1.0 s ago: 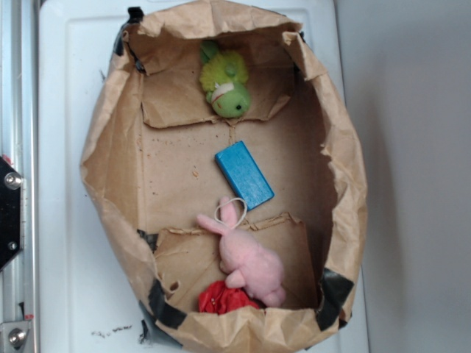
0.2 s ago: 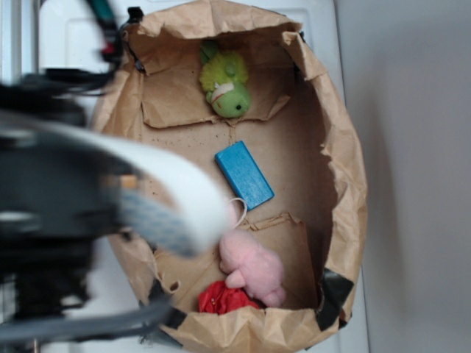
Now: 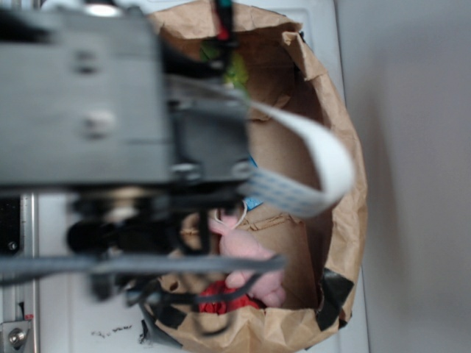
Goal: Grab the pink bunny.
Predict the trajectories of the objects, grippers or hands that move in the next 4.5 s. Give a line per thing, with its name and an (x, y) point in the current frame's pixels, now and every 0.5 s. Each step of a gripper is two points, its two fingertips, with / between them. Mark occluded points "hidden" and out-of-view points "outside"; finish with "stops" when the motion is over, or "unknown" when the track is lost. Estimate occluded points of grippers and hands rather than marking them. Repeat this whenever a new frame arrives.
pink plush bunny: (247, 259) (247, 259) (247, 259) (247, 259) (247, 259) (246, 259) (245, 258) (241, 249) (229, 201) (218, 140)
black robot gripper: (193, 158)/(169, 206) (250, 155)/(221, 201) (250, 162)/(215, 206) (258, 202)/(219, 243) (265, 243)/(223, 279) (258, 242)/(225, 275) (251, 242)/(228, 271) (242, 231)/(226, 259) (224, 182)/(210, 213) (216, 122)/(210, 157)

